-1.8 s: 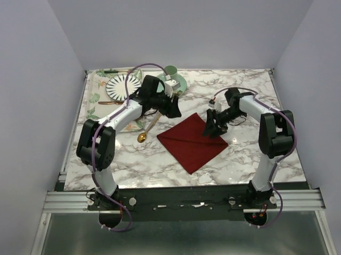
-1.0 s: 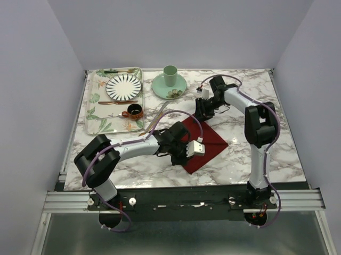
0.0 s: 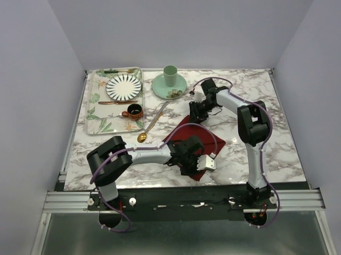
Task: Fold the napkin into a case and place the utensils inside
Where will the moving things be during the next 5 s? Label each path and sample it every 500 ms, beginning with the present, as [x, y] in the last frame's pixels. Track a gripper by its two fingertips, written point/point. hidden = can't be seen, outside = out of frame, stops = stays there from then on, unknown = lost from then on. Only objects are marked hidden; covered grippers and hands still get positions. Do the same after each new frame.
dark red napkin: [193, 146] [187, 153] [186, 154] stops
robot's left gripper: [194, 172]/[193, 176] [176, 131]/[178, 135] [172, 120]/[177, 125] [195, 125]/[195, 131] [187, 122]/[188, 126] [185, 121]/[187, 125] [183, 120]/[184, 123] [183, 130]/[184, 132] stops
robot's right gripper: [188, 126]/[191, 126] [174, 134]/[177, 131] [203, 128]/[211, 128] [211, 134]/[221, 138] [210, 136]/[216, 139] [209, 134]/[216, 138] [211, 139]/[218, 143] [207, 138]/[214, 142] [209, 129]/[217, 131] [204, 135]/[210, 139] [205, 138]/[209, 142]

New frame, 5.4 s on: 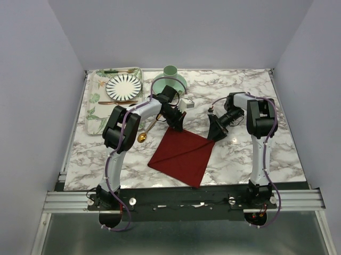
dark red napkin: [183, 156] [184, 155] [185, 155] [186, 155] [187, 155] [189, 155] [191, 155] [193, 132] [195, 94] [192, 114] [189, 135]
robot's left gripper: [182, 131]/[182, 131] [182, 131]/[182, 131] [173, 112]/[176, 117] [173, 121]/[176, 126] [175, 125]/[177, 127] [177, 129]/[178, 129] [177, 130]/[177, 130] [178, 112]/[178, 112] [179, 86]/[179, 86] [174, 148]/[174, 148] [174, 155]/[169, 163]
robot's right gripper: [208, 140]/[211, 143] [211, 142]/[211, 142] [213, 142]/[213, 142] [214, 142]/[214, 142] [214, 141]/[214, 141] [214, 139]/[214, 139] [214, 137]/[214, 137] [217, 122]/[217, 122] [221, 91]/[221, 91] [215, 148]/[215, 148] [215, 158]/[213, 146]

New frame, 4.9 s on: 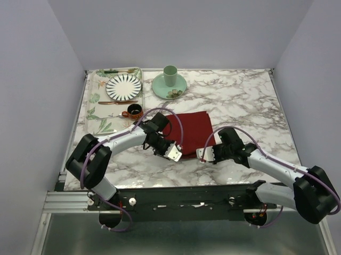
robot's left gripper: [174, 155]/[172, 159] [171, 132]/[171, 137] [174, 145]/[174, 149] [169, 153]/[169, 159] [174, 155]/[174, 158] [174, 159]/[174, 160] [174, 157]/[174, 159] [175, 157]/[176, 159] [173, 157]/[173, 157] [169, 161]/[170, 165] [175, 152]/[176, 156]
robot's right gripper: [213, 153]/[213, 149] [214, 146]/[215, 137] [213, 149]/[216, 145] [213, 158]/[216, 155] [213, 154]/[215, 153] [212, 155]/[214, 154] [213, 156]/[214, 155] [213, 156]/[215, 155] [214, 156]/[216, 155] [212, 155]/[216, 153] [214, 149]/[218, 148]

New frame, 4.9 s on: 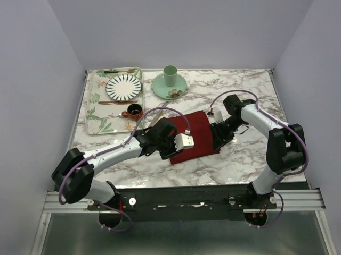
dark red napkin: [190, 137] [191, 139] [193, 144] [192, 145] [191, 149] [192, 149] [192, 149] [192, 145] [192, 137] stops
robot's left gripper: [175, 152]/[176, 157] [177, 162]/[177, 162] [188, 156]/[189, 160] [169, 145]/[170, 147] [172, 163]/[173, 165] [174, 154]/[176, 157] [171, 154]/[174, 155] [173, 156]/[176, 157] [173, 154]/[177, 155] [185, 153]/[189, 152] [180, 156]/[184, 154]
robot's right gripper: [213, 150]/[217, 148] [212, 148]/[215, 147] [217, 133]/[225, 132] [215, 145]/[223, 147] [213, 129]/[217, 130] [203, 144]/[208, 147] [202, 131]/[208, 133] [198, 152]/[204, 156] [200, 133]/[208, 135] [197, 144]/[203, 150] [199, 148]/[204, 155]

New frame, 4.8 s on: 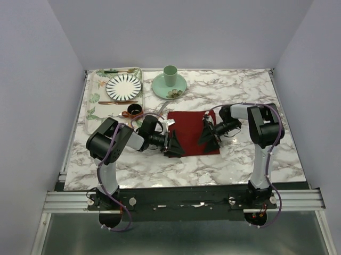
dark red napkin: [193, 134] [193, 139] [194, 144] [194, 149] [194, 149] [194, 149] [193, 149] [187, 150] [184, 150] stops
robot's left gripper: [181, 156]/[186, 153] [181, 153]/[183, 153] [188, 137]/[189, 138] [181, 155]/[182, 156] [181, 150]/[182, 150] [179, 150]/[180, 151] [179, 149]/[180, 150] [171, 151]/[172, 152] [169, 152]/[170, 152] [169, 151]/[170, 152] [169, 149]/[172, 151]
robot's right gripper: [198, 145]/[203, 152] [201, 145]/[206, 153] [208, 119]/[211, 124] [209, 137]/[213, 143] [220, 125]/[227, 128] [217, 127]/[223, 130] [215, 128]/[221, 131] [211, 132]/[218, 136] [206, 128]/[213, 131] [207, 130]/[209, 131] [206, 129]/[206, 129]

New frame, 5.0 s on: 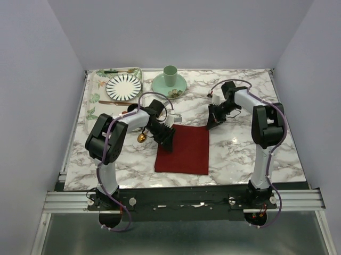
dark red napkin: [183, 149] [182, 150] [181, 151] [181, 154] [181, 156] [181, 158] stops
robot's left gripper: [169, 149]/[172, 151] [162, 135]/[166, 135] [157, 124]/[160, 124] [151, 120]/[154, 125] [162, 135]/[162, 143] [161, 138]/[161, 142] [161, 136]/[161, 143] [163, 133]/[162, 138] [162, 138]/[162, 138] [162, 148]/[162, 148] [161, 150]/[161, 150]
robot's right gripper: [206, 129]/[206, 129] [202, 131]/[202, 131] [197, 141]/[197, 141] [203, 160]/[203, 160] [202, 159]/[202, 159] [202, 158]/[202, 158] [202, 157]/[202, 157] [202, 157]/[202, 157] [202, 156]/[202, 156] [205, 154]/[205, 154] [207, 156]/[207, 156]

